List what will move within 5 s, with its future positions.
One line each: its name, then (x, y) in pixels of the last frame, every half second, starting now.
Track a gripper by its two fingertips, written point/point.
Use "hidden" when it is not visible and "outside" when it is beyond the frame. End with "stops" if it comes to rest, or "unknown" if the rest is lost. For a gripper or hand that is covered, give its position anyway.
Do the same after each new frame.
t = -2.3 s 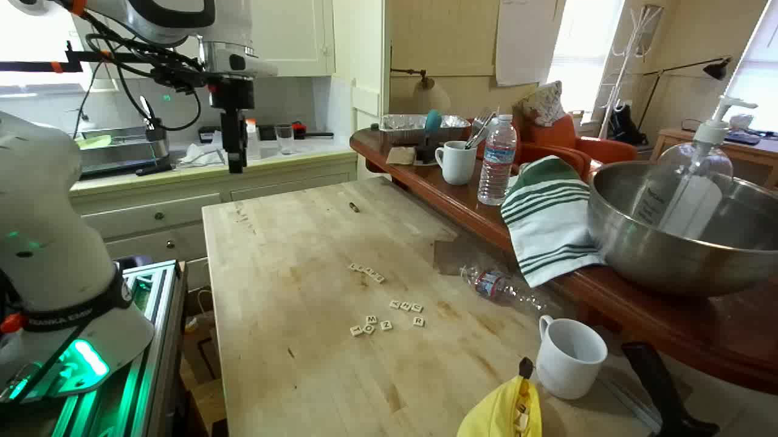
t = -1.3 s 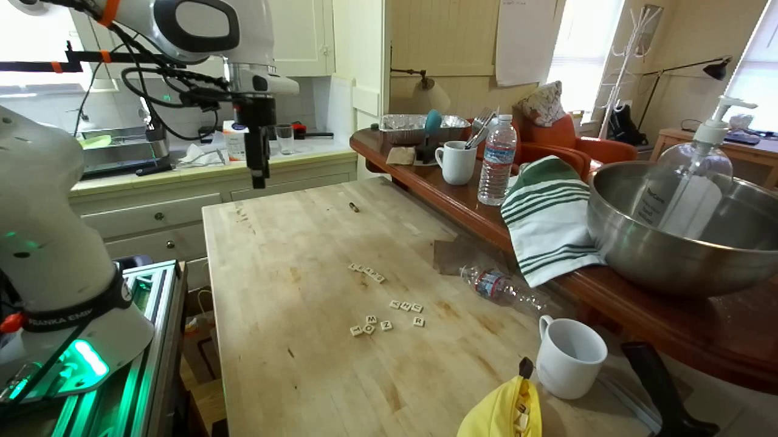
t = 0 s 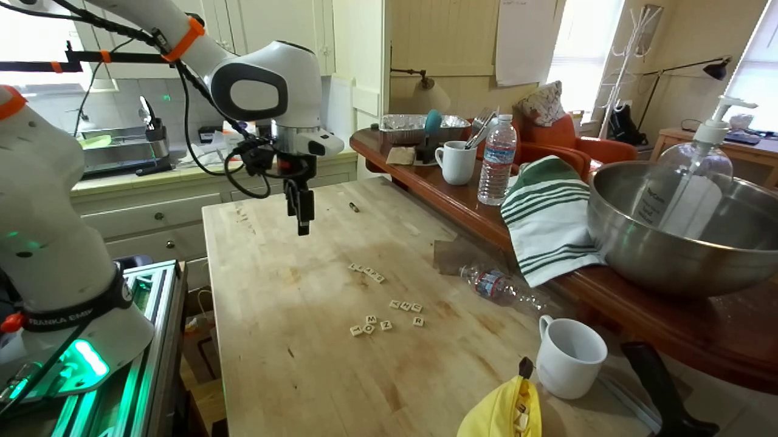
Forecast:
gripper: (304, 234)/(294, 216) (322, 230)/(305, 213) (333, 236)/(319, 224) (335, 241)/(332, 238) (338, 247)/(338, 247) (348, 253)/(348, 253) (348, 261)/(348, 261) (354, 260)/(354, 260) (355, 262)/(355, 261) (354, 264)/(353, 264) (348, 270)/(348, 270)

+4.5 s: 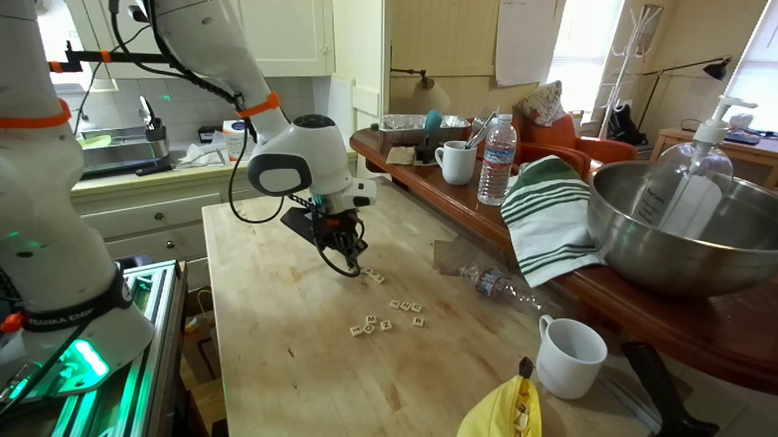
cream letter tile: (353, 268) (348, 275) (348, 277) (348, 279) (348, 279) (348, 279) (348, 280) (348, 280) (351, 283) (356, 285) (357, 285)
gripper: (353, 264)/(353, 264) (349, 271)/(349, 271) (364, 285)/(363, 285) (363, 277)/(362, 277) (348, 271)/(347, 271) (342, 271)/(342, 271) (344, 274)/(344, 273) (344, 276)/(344, 275) (345, 278)/(345, 278) (354, 287)/(354, 286) (361, 293)/(361, 293)

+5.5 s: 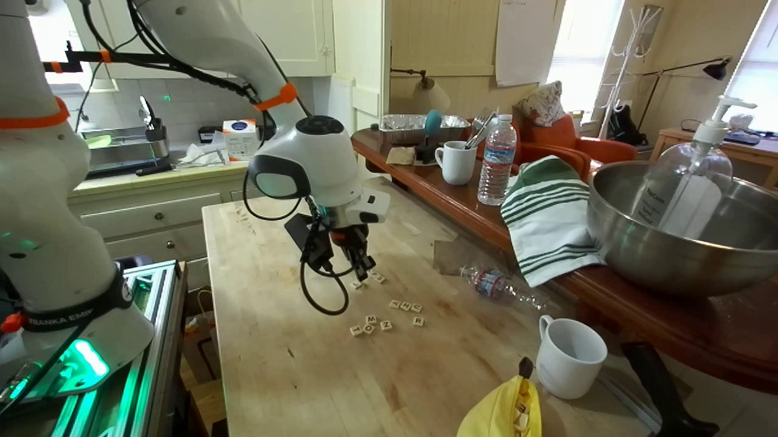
cream letter tile: (357, 285) (359, 286) (361, 299) (365, 312) stops
gripper: (363, 278)/(362, 278) (356, 281)/(356, 281) (358, 287)/(358, 286) (365, 308)/(365, 308) (384, 286)/(384, 286) (389, 264)/(388, 264) (382, 271)/(381, 271) (375, 276)/(375, 276) (376, 275)/(376, 275) (381, 277)/(381, 277) (382, 279)/(382, 278)

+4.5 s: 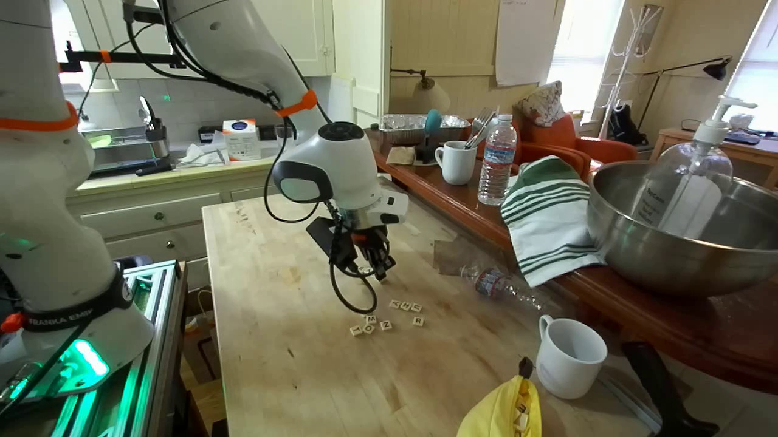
gripper: (381, 277)/(381, 277) (382, 279)/(382, 278) (382, 278)/(382, 278) (385, 275)/(385, 275) (386, 271)/(386, 271) (384, 267)/(384, 267) (382, 264)/(381, 264) (374, 262)/(374, 262) (365, 262)/(365, 262) (359, 262)/(359, 262) (357, 263)/(356, 263)

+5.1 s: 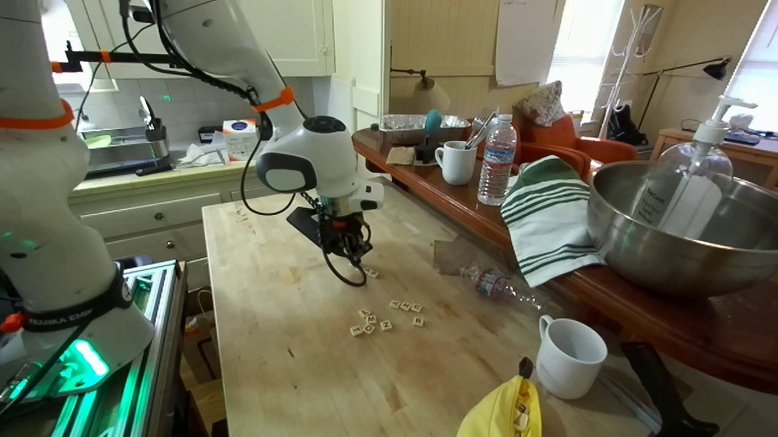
gripper: (357, 263)/(356, 263) (357, 265)/(357, 265) (358, 266)/(357, 266) (358, 266)/(357, 266) (356, 260)/(356, 260) (365, 249)/(365, 249) (376, 256)/(376, 256) (377, 266)/(376, 266) (375, 271)/(374, 271) (378, 272)/(377, 272) (381, 274)/(380, 273)

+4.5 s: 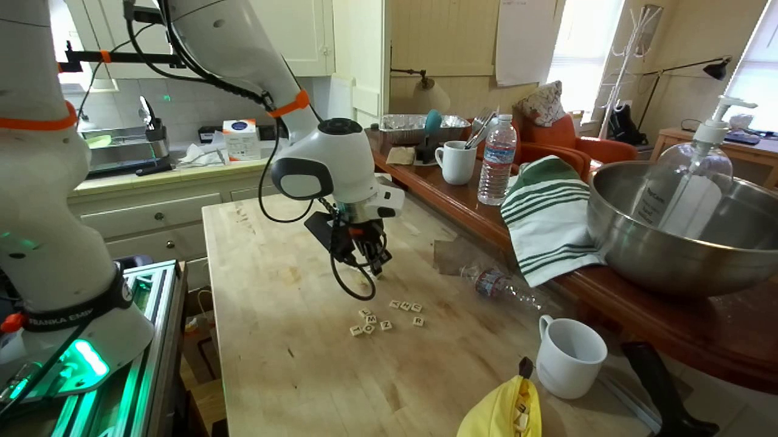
cream letter tile: (376, 277) (378, 281) (380, 286) (382, 292) (383, 299) stops
gripper: (377, 272)/(377, 272) (381, 274)/(380, 273) (383, 277)/(382, 277) (384, 287)/(384, 287) (386, 295)/(386, 295) (387, 300)/(387, 300) (388, 294)/(388, 293) (378, 306)/(378, 305) (377, 310)/(377, 310) (375, 312)/(375, 312) (370, 313)/(370, 313)

